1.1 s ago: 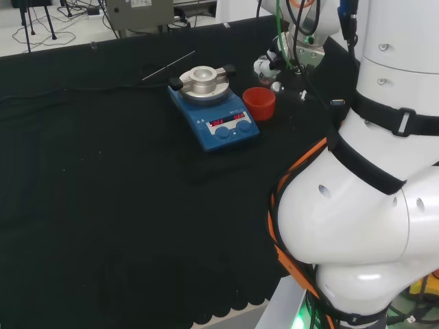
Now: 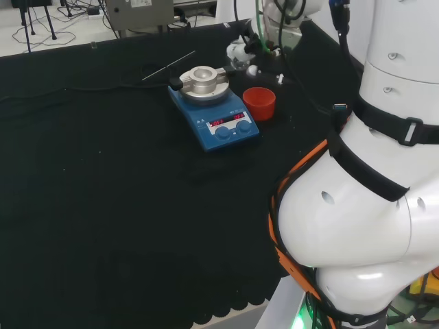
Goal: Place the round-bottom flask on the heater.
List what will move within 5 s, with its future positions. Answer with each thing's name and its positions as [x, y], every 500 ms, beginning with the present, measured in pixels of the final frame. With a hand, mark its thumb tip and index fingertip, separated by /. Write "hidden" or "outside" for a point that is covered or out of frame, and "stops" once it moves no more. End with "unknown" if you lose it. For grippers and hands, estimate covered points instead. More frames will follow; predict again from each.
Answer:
round-bottom glass flask: [239, 62] [224, 59] [210, 58] [201, 61] [201, 63] [203, 65] [203, 67] stops
five-fingered robot hand: [250, 71]/[233, 58] [236, 67]/[218, 55] [222, 65]/[203, 54] [214, 67]/[195, 56] [214, 69]/[195, 58] [215, 70]/[197, 61] [215, 72]/[197, 63] [214, 72]/[196, 64] [216, 73]/[197, 65] [216, 72]/[196, 63] [217, 71]/[194, 61]

